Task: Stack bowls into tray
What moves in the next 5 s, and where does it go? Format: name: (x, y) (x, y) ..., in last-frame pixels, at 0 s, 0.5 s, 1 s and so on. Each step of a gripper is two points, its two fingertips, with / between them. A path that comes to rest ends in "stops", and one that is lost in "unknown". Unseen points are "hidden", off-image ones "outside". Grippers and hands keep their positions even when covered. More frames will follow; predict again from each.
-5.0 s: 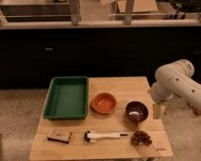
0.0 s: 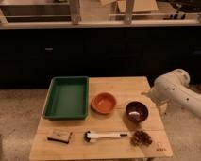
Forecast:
robot gripper: (142, 94)/(164, 114) (141, 95)/(163, 114) (141, 96)/(162, 115) (141, 97)/(162, 115) (140, 98)/(161, 116) (140, 99)/(160, 116) (140, 100)/(160, 117) (138, 100)/(158, 115) (136, 101)/(157, 116) (134, 106)/(155, 119) (132, 110)/(154, 122)

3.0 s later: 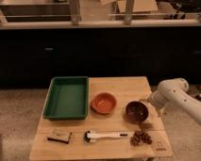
dark brown bowl: (137, 112) (137, 112) (137, 112) (137, 112) (137, 112) (136, 111) (135, 109) (133, 108) (132, 107) (131, 105) (130, 104)
robot gripper: (140, 100)/(160, 117) (138, 100)/(158, 115) (136, 101)/(157, 116) (134, 106)/(155, 119) (132, 110)/(154, 122) (132, 109)/(152, 120) (132, 108)/(150, 118) (132, 107)/(148, 116) (132, 106)/(146, 114) (132, 105)/(144, 112) (132, 103)/(142, 110)

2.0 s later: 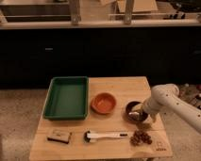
dark brown bowl: (137, 112) (136, 111) (135, 109) (133, 108) (132, 107) (131, 105) (130, 104) (129, 102) (127, 101) (126, 100) (125, 98)
robot gripper: (132, 110)/(154, 122) (132, 109)/(152, 120) (132, 108)/(150, 118) (132, 107)/(148, 116) (132, 106)/(146, 114) (132, 105)/(144, 112) (132, 103)/(142, 110) (132, 102)/(140, 107) (132, 101)/(138, 105) (132, 100)/(136, 103) (132, 99)/(134, 101)

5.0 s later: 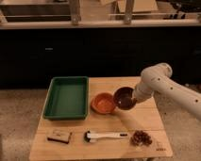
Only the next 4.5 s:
dark brown bowl: (125, 98) (122, 98) (120, 97) (117, 97) (114, 96) (111, 95) (109, 95) (106, 94) (103, 94) (101, 93)
robot gripper: (132, 99)/(134, 101) (129, 99)/(132, 101) (126, 98)/(129, 100) (123, 98)/(126, 100) (121, 97)/(123, 99) (118, 97)/(120, 99) (115, 96)/(117, 98) (112, 96)/(114, 98) (109, 95)/(112, 97) (108, 95)/(110, 97)

